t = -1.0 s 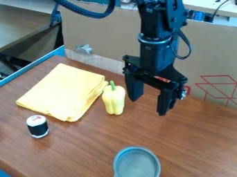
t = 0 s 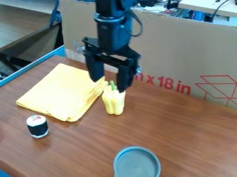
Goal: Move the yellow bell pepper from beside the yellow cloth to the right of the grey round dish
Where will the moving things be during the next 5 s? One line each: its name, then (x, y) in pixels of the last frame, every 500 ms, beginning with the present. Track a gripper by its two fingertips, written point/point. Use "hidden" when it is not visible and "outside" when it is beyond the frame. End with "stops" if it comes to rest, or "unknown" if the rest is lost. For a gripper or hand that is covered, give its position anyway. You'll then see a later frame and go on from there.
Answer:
yellow bell pepper: (114, 99) (114, 99) (114, 99) (113, 100) (113, 101) (163, 99) (214, 98) (221, 143) (223, 162) (226, 166) (226, 164)
black robot gripper: (95, 81)/(121, 92) (98, 84)/(122, 93) (101, 86)/(123, 95) (104, 88)/(120, 94) (108, 91)/(115, 93) (160, 89)/(166, 91) (211, 87)/(218, 88) (221, 132)/(228, 134) (225, 151)/(232, 154) (226, 151)/(236, 157) (217, 129)/(236, 146)

